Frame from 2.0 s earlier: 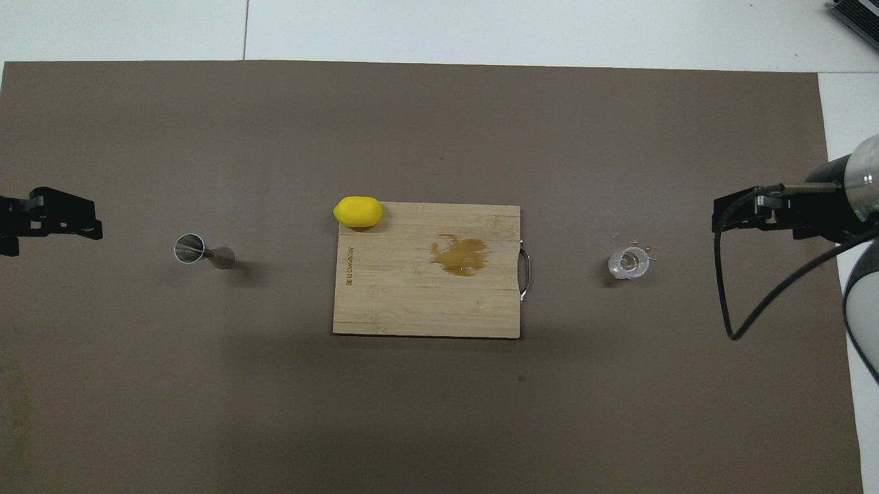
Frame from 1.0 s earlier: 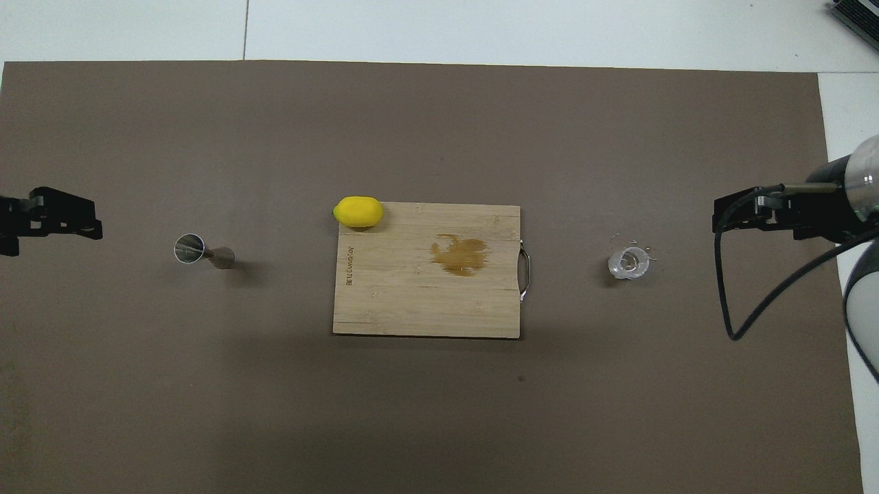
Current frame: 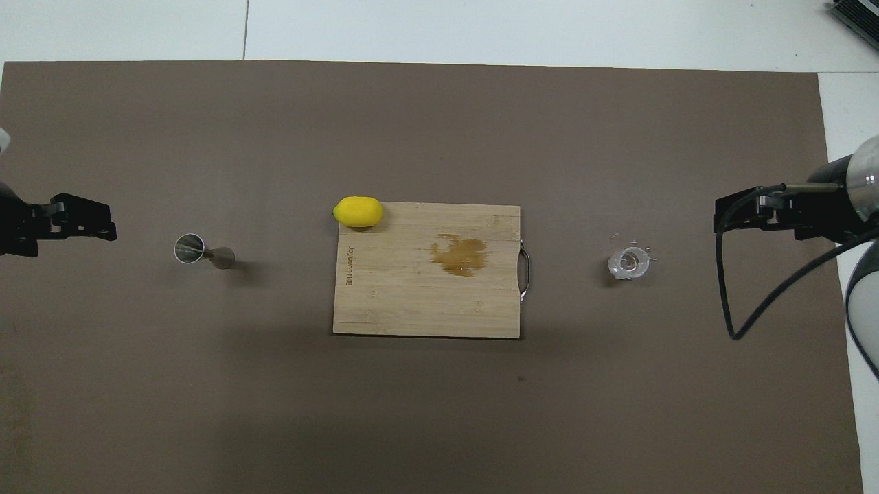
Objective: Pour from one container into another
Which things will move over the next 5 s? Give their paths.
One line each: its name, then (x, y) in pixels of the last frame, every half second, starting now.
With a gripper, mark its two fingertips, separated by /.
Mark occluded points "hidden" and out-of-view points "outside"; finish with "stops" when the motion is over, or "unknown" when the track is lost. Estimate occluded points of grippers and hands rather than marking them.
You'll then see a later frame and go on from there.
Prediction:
robot's left gripper: (108, 231)/(33, 247) (121, 244)/(50, 259) (120, 243)/(49, 258) (104, 242)/(33, 260) (105, 250)/(42, 272) (122, 248)/(63, 264) (140, 237)/(94, 238) (157, 232)/(123, 224) (173, 241)/(154, 221) (173, 254)/(169, 227) (180, 257)/(177, 217)
robot's right gripper: (796, 230)/(720, 224) (796, 230)/(720, 224) (797, 230)/(720, 224) (797, 230)/(721, 224) (797, 230)/(721, 224) (797, 229)/(721, 221) (788, 235)/(717, 212) (783, 249)/(730, 206) (725, 262)/(707, 206) (700, 268)/(690, 217) (673, 269)/(665, 220)

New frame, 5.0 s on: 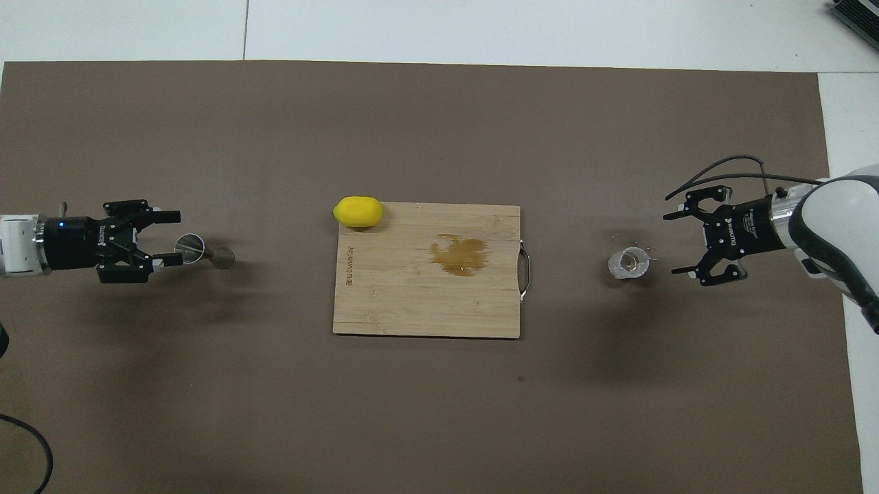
metal jigger: (203, 252) (203, 252) (203, 252) (203, 252) (203, 252) (203, 252) (202, 252) (202, 252) (204, 250) (230, 242) (277, 234)
robot's left gripper: (180, 256)/(178, 217) (180, 254)/(185, 213) (179, 260)/(180, 209) (196, 268)/(196, 218) (196, 273)/(197, 222) (196, 275)/(196, 225) (199, 270)/(199, 232) (196, 264)/(196, 236) (197, 260)/(196, 232) (224, 253)/(224, 224) (273, 244)/(273, 215)
robot's right gripper: (673, 269)/(665, 220) (663, 282)/(653, 234) (655, 291)/(646, 245) (642, 295)/(634, 249) (632, 297)/(622, 251) (631, 298)/(622, 252) (625, 298)/(615, 253) (632, 298)/(624, 252) (627, 297)/(622, 250) (629, 295)/(625, 250) (626, 288)/(624, 258)

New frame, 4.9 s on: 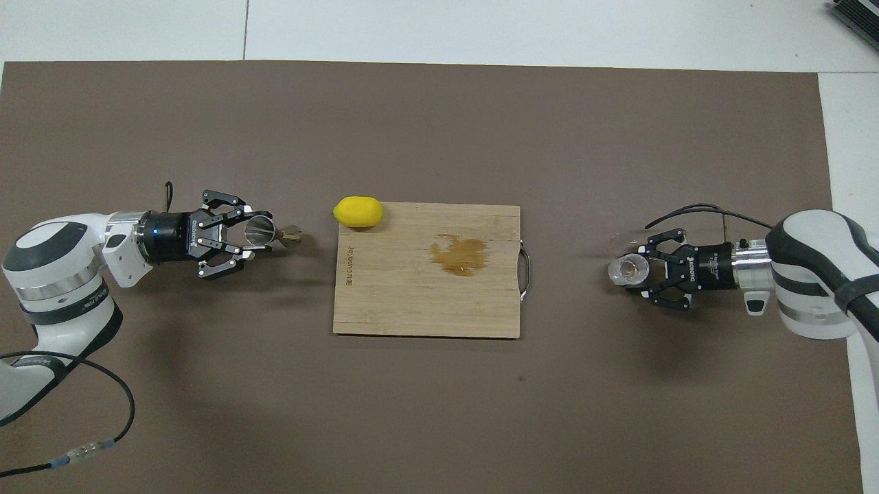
metal jigger: (272, 233) (319, 243) (371, 249) (429, 254) (460, 261) stops
small clear glass: (629, 270) (629, 270) (629, 270) (629, 270) (627, 270) (620, 260) (583, 254) (542, 244) (518, 242) (499, 248) (487, 256)
robot's left gripper: (268, 245)/(269, 216) (318, 251)/(318, 222) (371, 260)/(370, 231) (442, 264)/(437, 236) (470, 271)/(464, 244) (469, 270)/(461, 243) (467, 271)/(460, 244) (463, 283)/(449, 235) (446, 286)/(432, 238) (403, 281)/(391, 232) (323, 285)/(316, 235)
robot's right gripper: (626, 288)/(623, 258) (627, 290)/(624, 256) (625, 291)/(622, 256) (621, 291)/(618, 258) (619, 285)/(617, 259) (615, 274)/(613, 247) (576, 271)/(572, 243) (539, 263)/(536, 234) (520, 260)/(519, 231) (505, 265)/(502, 235) (500, 268)/(494, 239)

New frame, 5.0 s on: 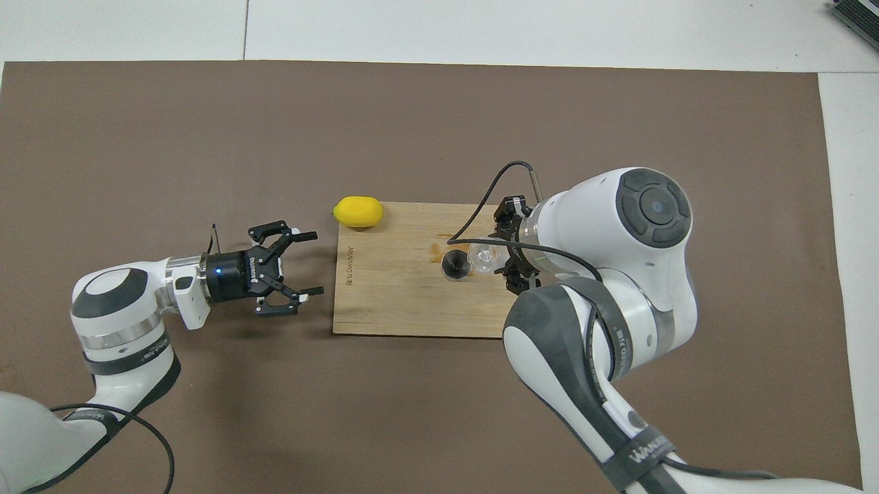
small clear glass: (486, 257) (477, 259) hidden hidden hidden (476, 255) (488, 245) (524, 244) (576, 259) (607, 269) (616, 269)
robot's left gripper: (321, 285)/(314, 235) (239, 294)/(238, 242) (181, 290)/(186, 236) (127, 273)/(138, 217) (117, 265)/(129, 206) (119, 264)/(123, 200) (143, 263)/(118, 206) (146, 258)/(100, 219) (134, 247)/(75, 233) (143, 240)/(81, 241) (143, 240)/(80, 241)
robot's right gripper: (500, 268)/(494, 239) (498, 272)/(491, 243) (494, 267)/(486, 238) (500, 262)/(490, 234) (499, 262)/(489, 234) (495, 265)/(489, 235) (497, 262)/(493, 233) (542, 256)/(538, 228) (586, 273)/(581, 247) (607, 285)/(601, 260) (611, 282)/(606, 257)

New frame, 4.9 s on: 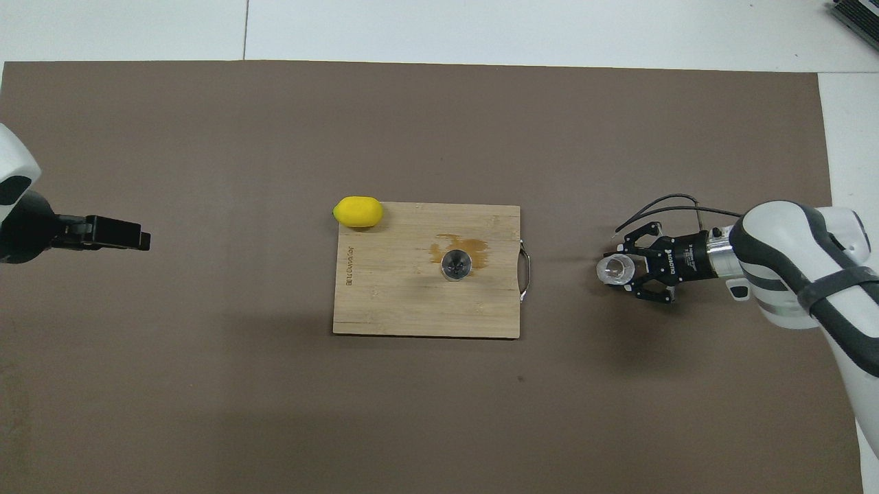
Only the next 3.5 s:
robot's left gripper: (143, 240)/(80, 241) (127, 242)/(60, 242) (116, 231)/(47, 232) (117, 217)/(48, 217) (116, 204)/(45, 206) (104, 212)/(31, 215) (107, 215)/(33, 217) (103, 221)/(29, 225)
robot's right gripper: (610, 282)/(605, 257) (628, 284)/(620, 238) (670, 282)/(646, 237) (707, 256)/(658, 228) (783, 219)/(715, 210) (800, 226)/(728, 221) stops

